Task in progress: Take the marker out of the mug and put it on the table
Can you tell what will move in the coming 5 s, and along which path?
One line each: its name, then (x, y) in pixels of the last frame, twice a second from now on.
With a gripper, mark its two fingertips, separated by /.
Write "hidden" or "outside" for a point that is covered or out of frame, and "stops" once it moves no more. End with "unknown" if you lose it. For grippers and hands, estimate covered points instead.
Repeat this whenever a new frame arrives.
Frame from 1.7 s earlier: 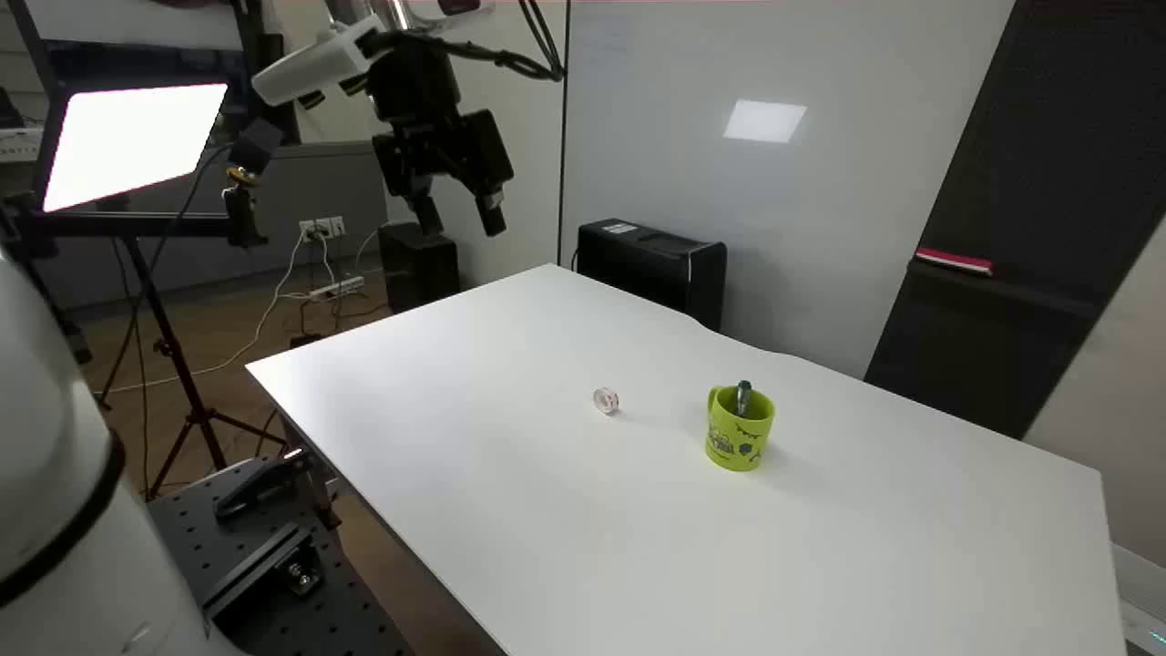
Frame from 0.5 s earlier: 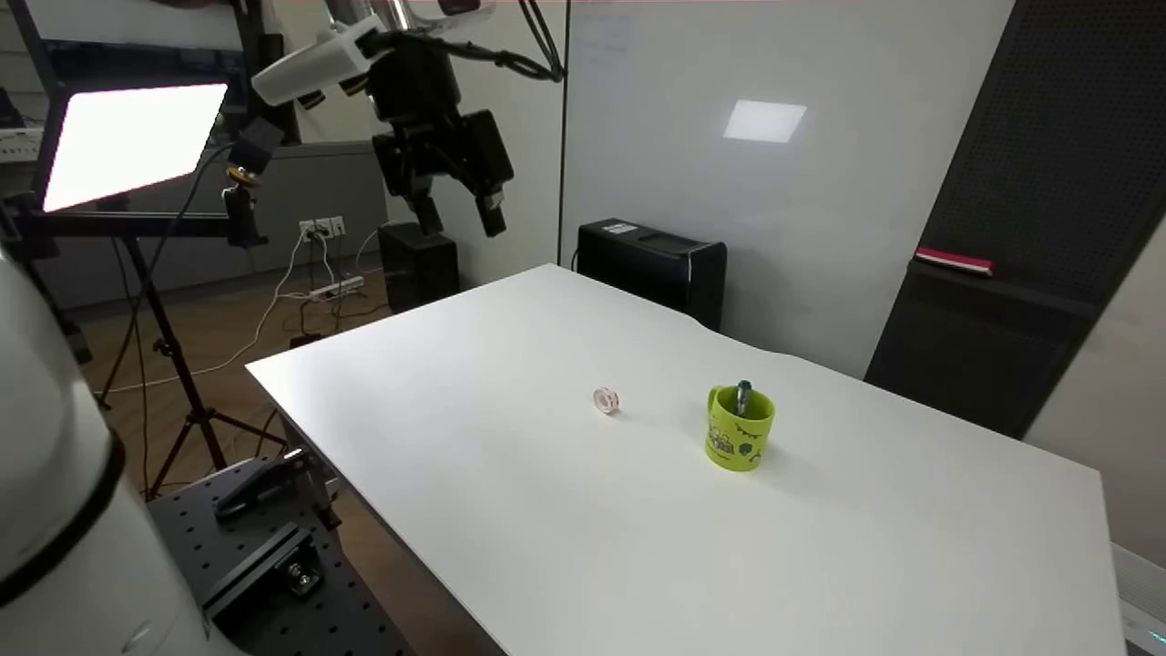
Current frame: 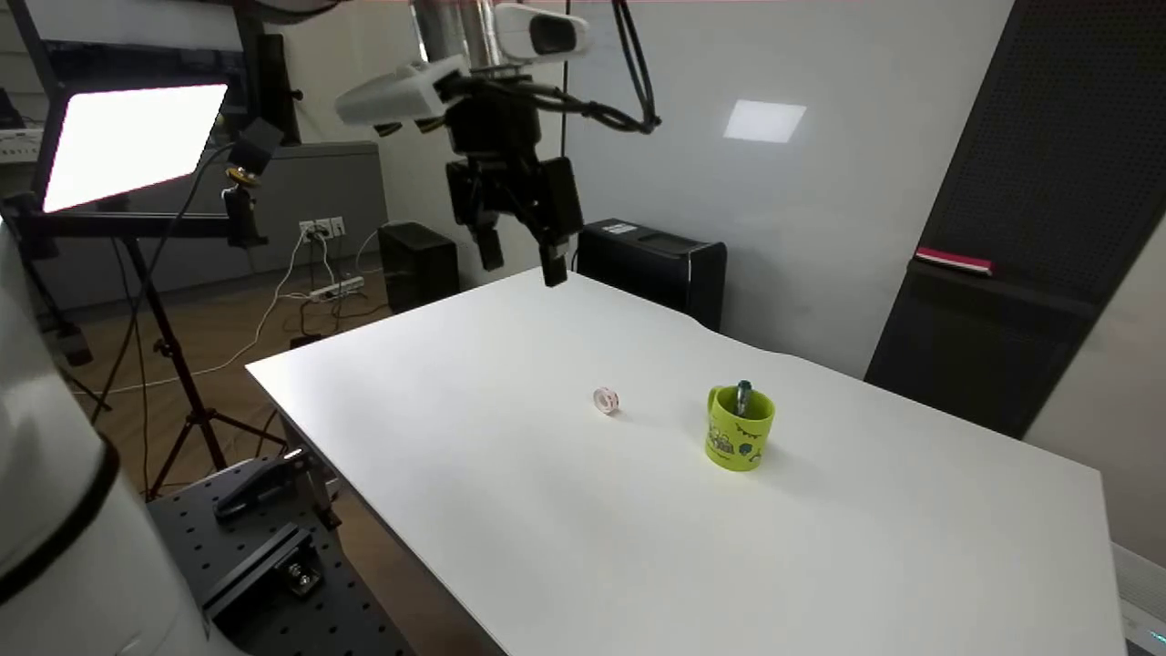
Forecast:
gripper: (557, 279)/(499, 266) (660, 310)/(587, 287) (713, 290)/(634, 262) (746, 285)/(667, 248) (745, 285)/(667, 248) (749, 300)/(669, 267) (774, 319)/(694, 300) (805, 329)/(728, 309) (819, 341)/(748, 320) (798, 347)/(736, 326) (789, 347)/(730, 325)

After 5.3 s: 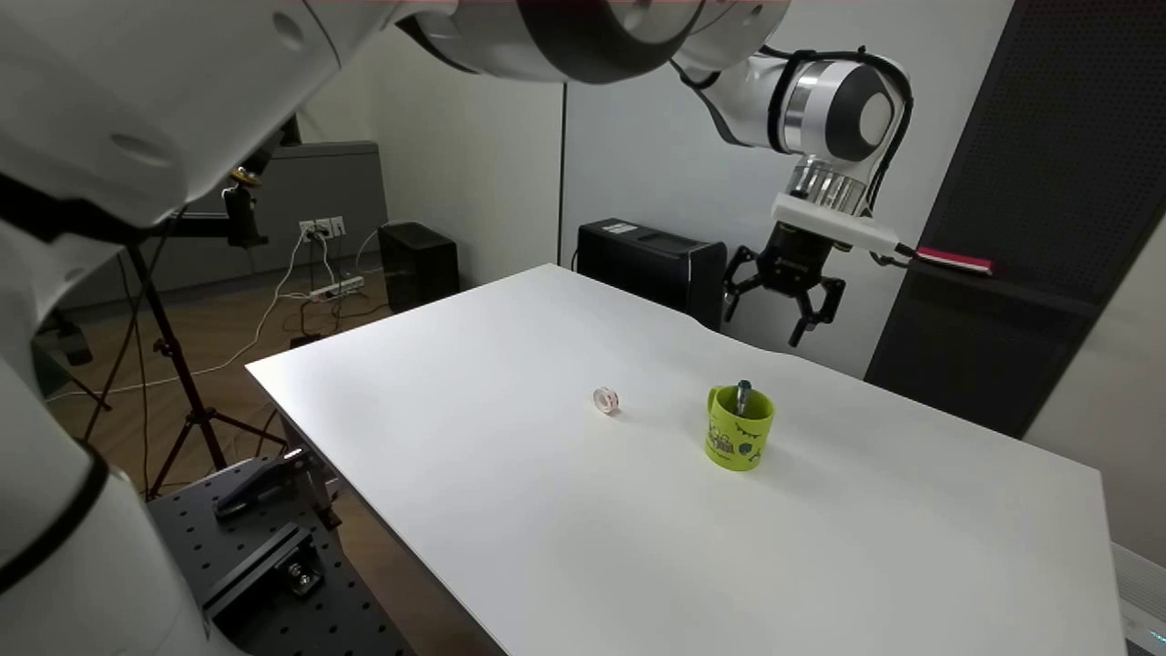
gripper: (790, 346)/(730, 324) (793, 352)/(732, 332) (784, 366)/(723, 348) (776, 387)/(716, 372) (781, 391)/(722, 378) (784, 391)/(726, 380) (782, 393)/(725, 383) (791, 395)/(732, 384) (791, 397)/(732, 386) (776, 406)/(745, 400) (774, 408)/(756, 405)

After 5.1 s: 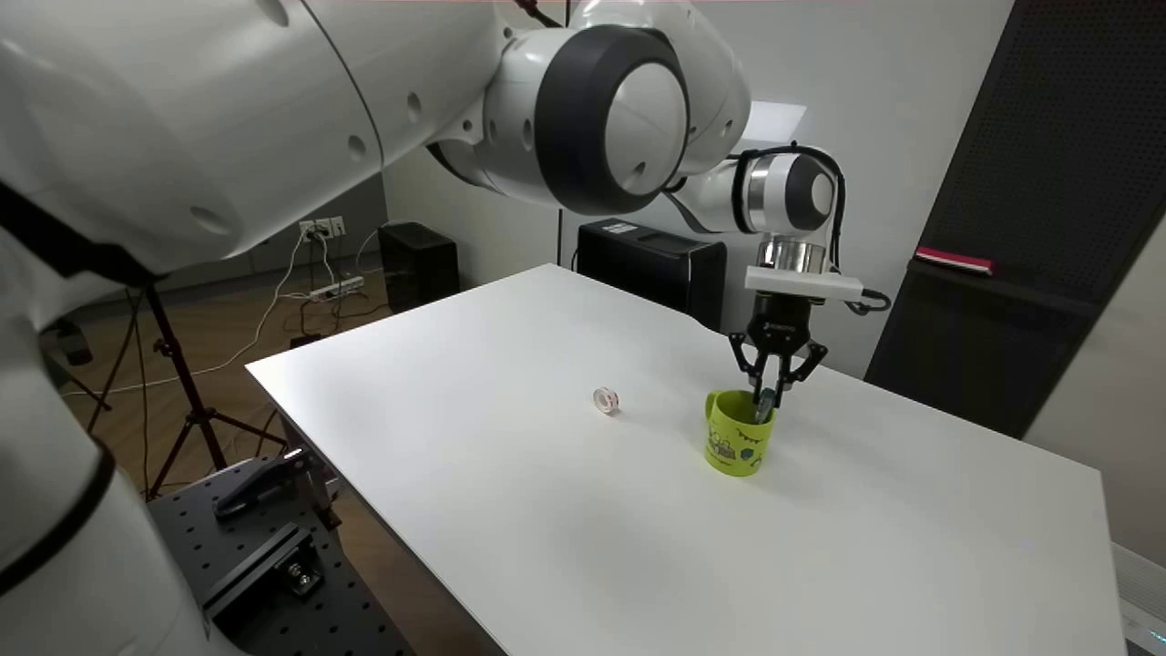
green-capped marker: (756, 423) (765, 413) (770, 386) (760, 355) (748, 323) (729, 309) (703, 315) (677, 325) (648, 343) (622, 365) (619, 385)
gripper: (774, 408)/(757, 405) (779, 391)/(763, 389) (784, 364)/(768, 362) (786, 339)/(769, 337) (773, 309)/(758, 307) (739, 275)/(726, 274) (709, 289)/(698, 288) (686, 314)/(675, 313) (658, 334)/(647, 332) (621, 378)/(610, 374) (625, 397)/(607, 389)

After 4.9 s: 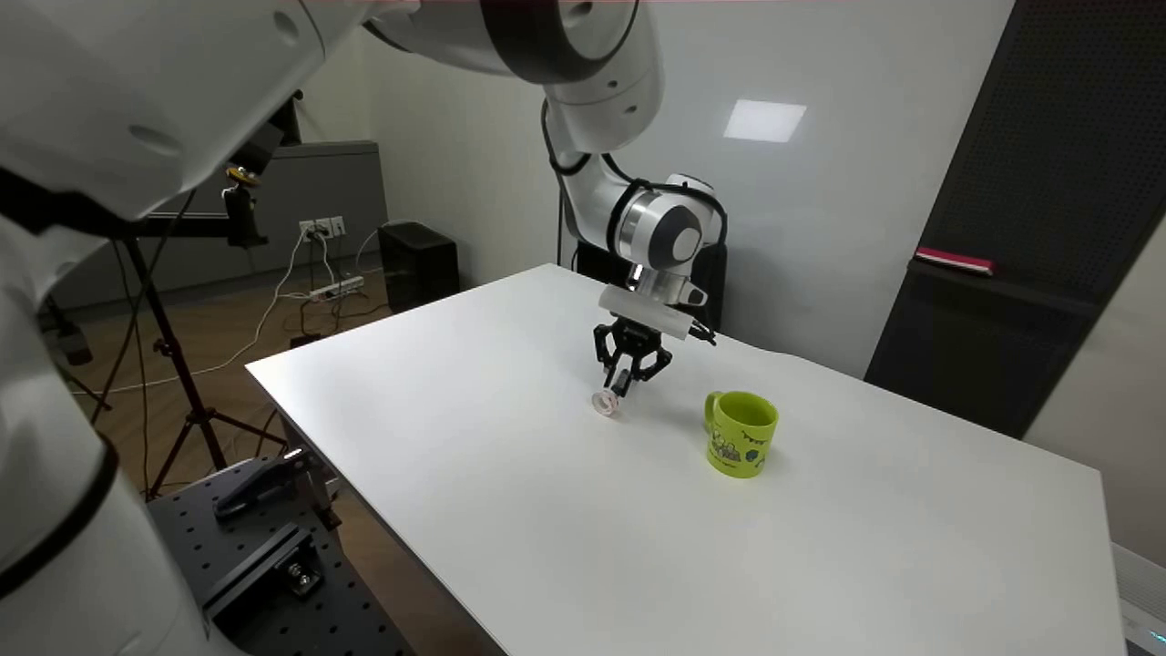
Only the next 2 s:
gripper: (623, 395)/(608, 388) (640, 401)/(601, 384) (665, 382)/(616, 363) (681, 360)/(635, 341) (677, 362)/(633, 342)

